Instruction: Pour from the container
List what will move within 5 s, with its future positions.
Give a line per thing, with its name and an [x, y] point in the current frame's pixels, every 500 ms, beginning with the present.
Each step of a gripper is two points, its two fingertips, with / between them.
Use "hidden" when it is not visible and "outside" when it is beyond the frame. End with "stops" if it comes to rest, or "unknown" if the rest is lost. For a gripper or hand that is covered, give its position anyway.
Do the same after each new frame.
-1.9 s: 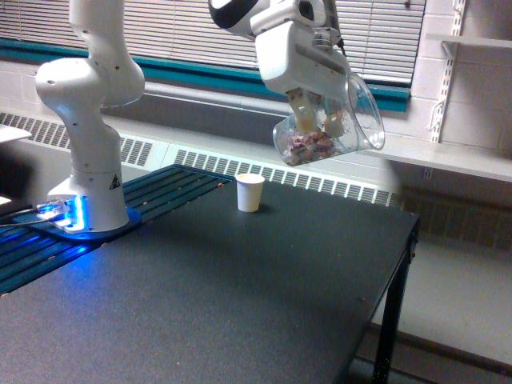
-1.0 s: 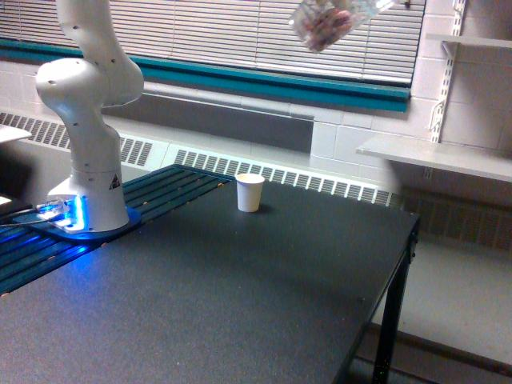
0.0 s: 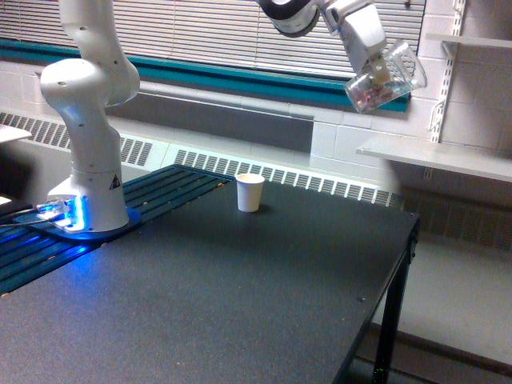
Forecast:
clear plastic cup: [386, 77] [360, 88] [333, 100] [310, 111] [291, 118] [272, 124] [254, 130] [244, 135] [236, 140] [229, 146] [224, 151]
gripper: [381, 88]/[380, 89] [367, 95]/[366, 96] [335, 103]/[333, 104] [305, 120]/[303, 120] [291, 122]/[290, 122] [270, 128]/[269, 127] [253, 135]/[252, 134] [242, 139]/[241, 139] [234, 144]/[234, 143] [227, 149]/[226, 148] [221, 154]/[221, 153]

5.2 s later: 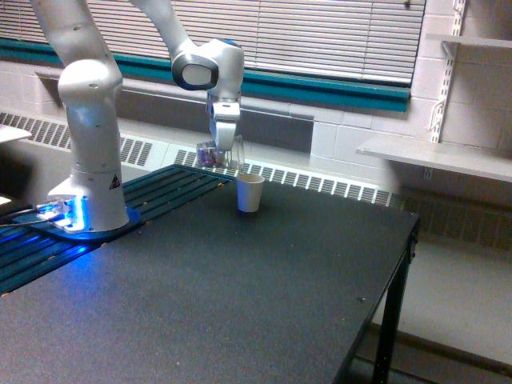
clear plastic cup: [222, 154] [223, 157] [222, 160] [224, 160] [226, 161] [228, 161] [228, 162] [231, 160] stops
gripper: [220, 156]/[219, 155] [221, 159]/[221, 158] [219, 162]/[219, 161] [222, 164]/[222, 163] [223, 164]/[222, 163] [226, 163]/[225, 162] [225, 164]/[224, 163] [231, 162]/[230, 160] stops

